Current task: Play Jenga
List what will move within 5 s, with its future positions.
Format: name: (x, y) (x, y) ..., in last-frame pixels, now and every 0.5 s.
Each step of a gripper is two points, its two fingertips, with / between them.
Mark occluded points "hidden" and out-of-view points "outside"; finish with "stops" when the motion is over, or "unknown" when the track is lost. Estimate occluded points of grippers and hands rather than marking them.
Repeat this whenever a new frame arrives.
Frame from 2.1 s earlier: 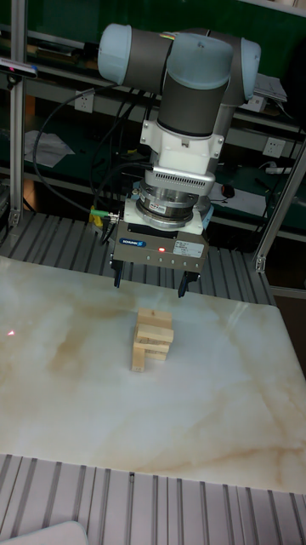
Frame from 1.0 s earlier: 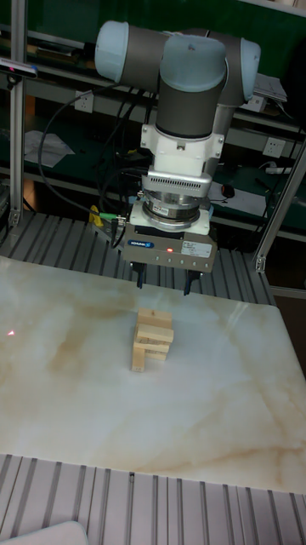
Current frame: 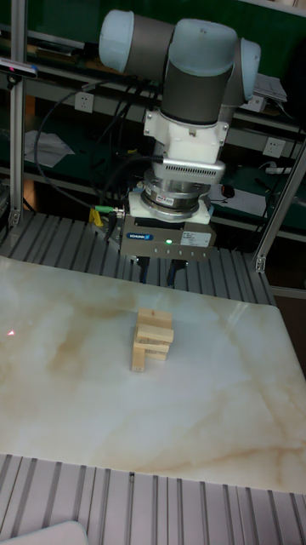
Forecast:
robot gripper: (142, 284)/(170, 287) (145, 272)/(173, 275) (148, 257)/(176, 260) (148, 263)/(176, 265) (147, 273)/(176, 275) (146, 286)/(175, 288) (143, 308)/(171, 310) (140, 329)/(167, 330) (133, 341)/(159, 343) (132, 346)/(158, 348) (133, 347)/(160, 348)

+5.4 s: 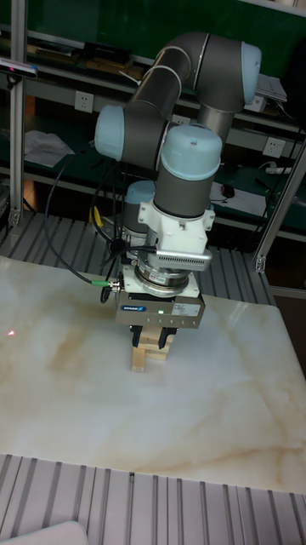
robot gripper: (135, 347)/(161, 348) (131, 347)/(161, 350) (128, 347)/(160, 351) (124, 348)/(160, 353) (123, 353)/(158, 358) (121, 359)/(157, 363) (120, 364)/(155, 367) (119, 366)/(153, 369) (118, 367)/(152, 370) (119, 367)/(153, 371) (121, 367)/(151, 370)

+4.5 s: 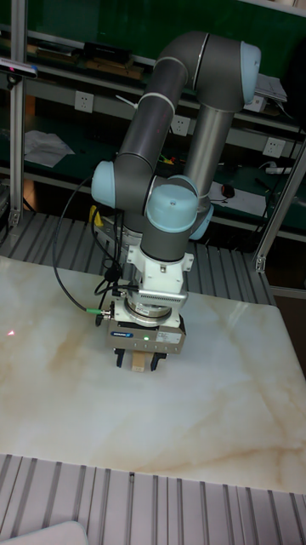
robot gripper: (119, 367)/(153, 371) (121, 367)/(151, 370) (124, 368)/(149, 370) (126, 368)/(148, 370) (127, 367)/(147, 370) (128, 366)/(146, 369) (130, 366)/(145, 369) (131, 367)/(147, 369) (132, 368)/(148, 370) stops

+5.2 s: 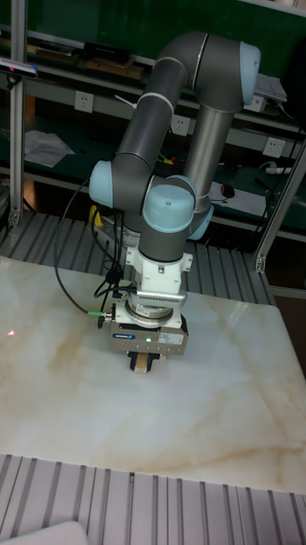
wooden Jenga block: (142, 356) (141, 356) (140, 356) (139, 356) (138, 355) (137, 356) (135, 356) (132, 355) (126, 354) (121, 352) (114, 351)
robot gripper: (132, 369)/(149, 371) (131, 369)/(148, 370) (131, 369)/(147, 370) (130, 369)/(147, 370) (129, 369)/(145, 369) (127, 370)/(144, 370) (125, 370)/(141, 369) (122, 369)/(138, 369) (117, 368)/(134, 367) (112, 367)/(128, 365) (106, 365)/(122, 364)

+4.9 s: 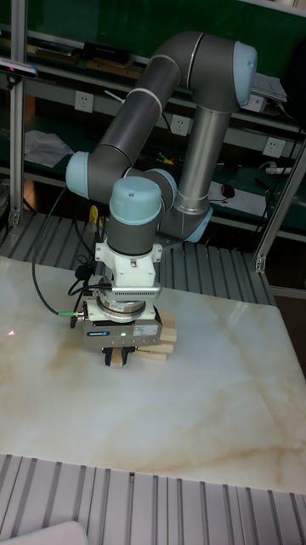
wooden Jenga block: (116, 351) (106, 349) (97, 347) (92, 347) (90, 349) (89, 350) (87, 351) (86, 353) (85, 356) (83, 359) (81, 363)
robot gripper: (108, 365)/(124, 364) (98, 363)/(115, 362) (88, 361)/(105, 360) (83, 362)/(101, 360) (82, 364)/(100, 361) (83, 365)/(99, 360) (83, 366)/(99, 359) (83, 369)/(99, 361) (83, 372)/(99, 364) (82, 375)/(100, 366) (81, 377)/(101, 368)

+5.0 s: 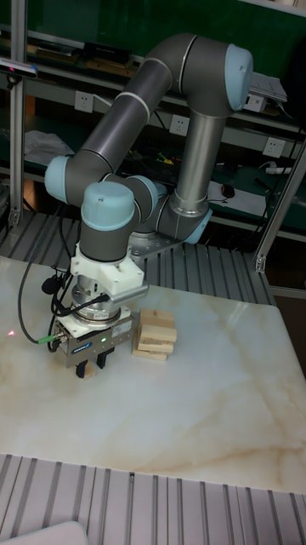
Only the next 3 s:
robot gripper: (81, 377)/(101, 368) (82, 372)/(103, 363) (84, 366)/(105, 357) (87, 359)/(108, 350) (91, 352)/(111, 343) (92, 351)/(113, 342) (93, 349)/(115, 341)

